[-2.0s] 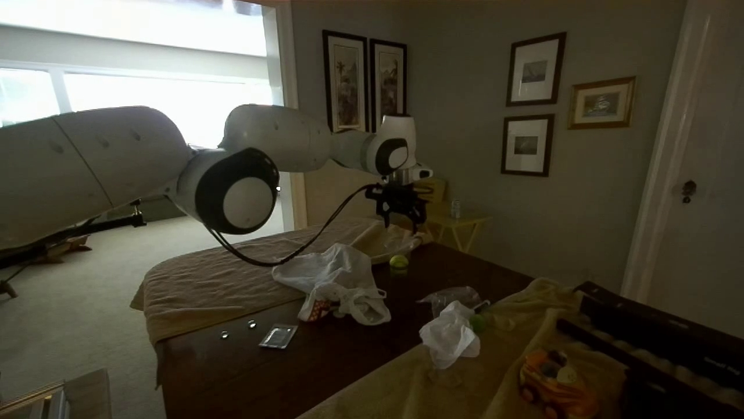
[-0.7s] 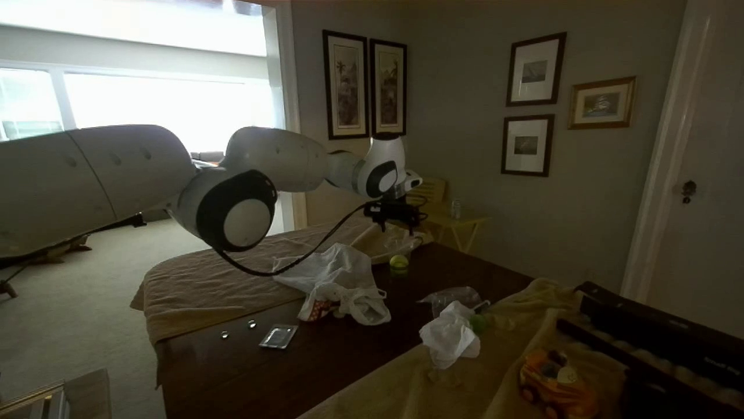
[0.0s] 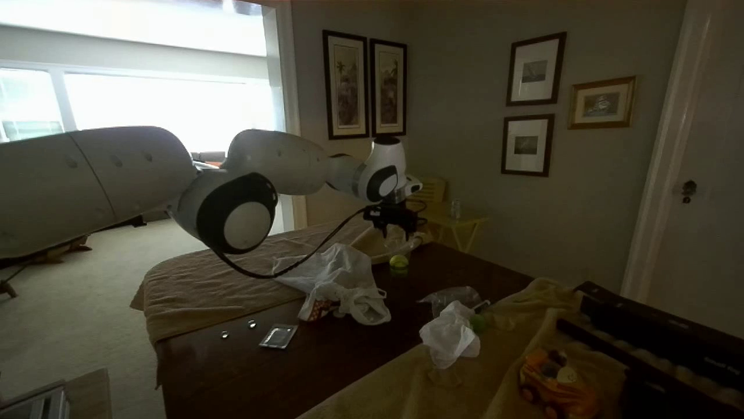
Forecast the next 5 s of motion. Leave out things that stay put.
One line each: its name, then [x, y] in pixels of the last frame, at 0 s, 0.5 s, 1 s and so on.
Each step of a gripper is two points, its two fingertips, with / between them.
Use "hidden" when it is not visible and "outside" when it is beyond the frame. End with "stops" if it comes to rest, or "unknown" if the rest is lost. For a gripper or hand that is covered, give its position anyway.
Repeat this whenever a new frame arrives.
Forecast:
gripper: [408, 240]/[387, 237] [406, 241]/[390, 240] [408, 247]/[392, 244] [406, 253]/[390, 251] [406, 255]/[391, 252] [404, 257]/[394, 255] [403, 260]/[388, 257] [401, 257]/[390, 255] [401, 241]/[401, 241] [438, 237]/[433, 237] [469, 260]/[451, 255]

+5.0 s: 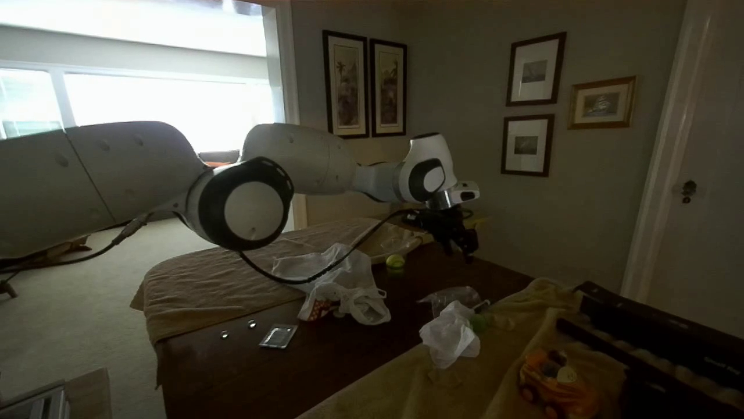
gripper: [469, 260]/[451, 255] [466, 303]/[449, 289] [486, 332]/[474, 315] [500, 326]/[485, 308] [472, 310]/[458, 294] [467, 306]/[454, 290] [472, 309]/[459, 293] [489, 319]/[477, 301] [484, 331]/[476, 316] [478, 336]/[475, 328] [477, 332]/[475, 329]

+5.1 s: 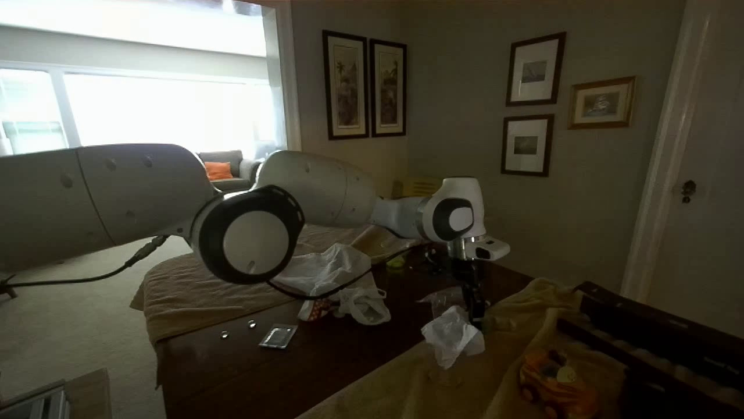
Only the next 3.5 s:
translucent green cup: [481, 322] [467, 284] [449, 255] [427, 242] [406, 229] [396, 239] [394, 248] [394, 249]
gripper: [477, 330]/[476, 326] [471, 284]/[469, 281] [449, 258]/[445, 256] [421, 233]/[417, 232] [403, 230]/[399, 229] [403, 234]/[393, 233] [414, 234]/[394, 231] [437, 241]/[416, 236]

